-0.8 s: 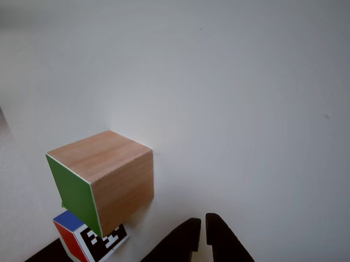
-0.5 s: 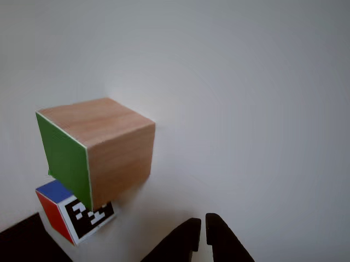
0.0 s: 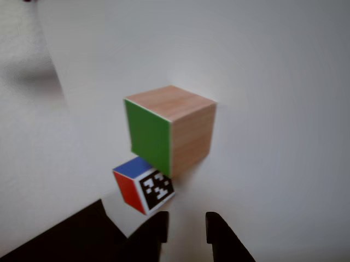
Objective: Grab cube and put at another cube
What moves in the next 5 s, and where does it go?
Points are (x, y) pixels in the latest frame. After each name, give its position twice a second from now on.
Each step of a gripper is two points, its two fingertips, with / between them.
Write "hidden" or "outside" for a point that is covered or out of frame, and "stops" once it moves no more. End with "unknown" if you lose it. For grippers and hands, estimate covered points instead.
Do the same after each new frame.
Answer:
wooden cube with green face: (171, 128) (171, 135) (171, 142) (155, 174) (150, 206) (148, 223) (150, 219) (150, 218) (150, 218) (150, 218) (150, 208)
black robot gripper: (165, 212)/(210, 213) (133, 212)/(211, 212) (100, 211)/(211, 211) (94, 212)/(211, 211) (93, 212)/(211, 211) (96, 212)/(212, 211) (101, 211)/(213, 211) (101, 211)/(213, 211) (101, 211)/(213, 211) (101, 211)/(213, 211) (98, 211)/(212, 211)

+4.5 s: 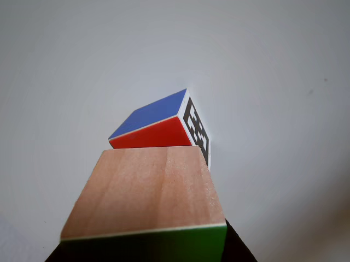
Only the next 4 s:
wooden cube with green face: (150, 218) (150, 208) (149, 197) (149, 186) (168, 190) (186, 194) (186, 203) (111, 231) (50, 253)
black robot gripper: (101, 211)/(213, 211) (98, 211)/(212, 211) (94, 212)/(212, 211) (91, 212)/(211, 211) (98, 212)/(211, 211) (105, 211)/(211, 211) (119, 212)/(211, 212) (164, 216)/(210, 213) (200, 219)/(210, 214)

